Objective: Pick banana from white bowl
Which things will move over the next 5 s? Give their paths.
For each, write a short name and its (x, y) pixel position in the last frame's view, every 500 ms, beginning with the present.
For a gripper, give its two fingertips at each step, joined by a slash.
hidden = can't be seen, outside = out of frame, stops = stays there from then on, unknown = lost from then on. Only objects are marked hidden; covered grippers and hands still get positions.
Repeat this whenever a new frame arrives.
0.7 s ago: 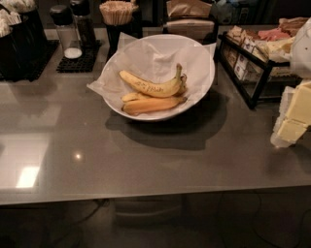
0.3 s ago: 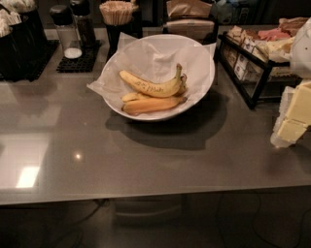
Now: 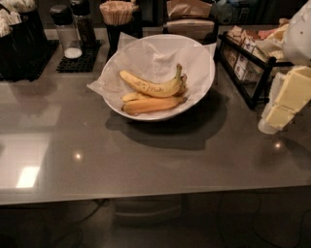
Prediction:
robot gripper: (267, 132)/(262, 126) (230, 98)/(225, 93) (217, 85)/(212, 78) (190, 70)/(186, 64) (173, 64)/(170, 59) (160, 63)/(159, 58) (148, 62)/(147, 57) (139, 73)/(140, 68) (132, 80)/(134, 75) stops

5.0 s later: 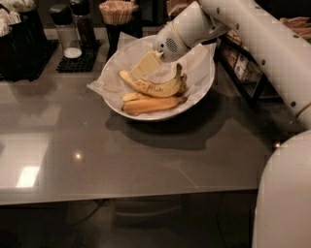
yellow banana with writing: (153, 86) (154, 87) (155, 87) (155, 87) (155, 87) (156, 87) (160, 85) (163, 84) (164, 82) (162, 76) (159, 69)
orange-tinted banana: (153, 105) (152, 105) (152, 106) (152, 106) (152, 106) (153, 106) (157, 107) (161, 109) stops
plain yellow banana: (155, 93) (156, 94) (156, 94) (156, 94) (156, 94) (157, 94) (159, 94) (162, 94) stops
robot gripper: (131, 80)/(133, 74) (130, 83)/(134, 75) (130, 86)/(134, 77) (129, 87)/(134, 77) (129, 88)/(134, 78) (130, 88)/(136, 78) (135, 84)/(141, 75) (140, 81)/(146, 72) (143, 75)/(149, 67) (143, 66)/(149, 59) (141, 60)/(147, 53)

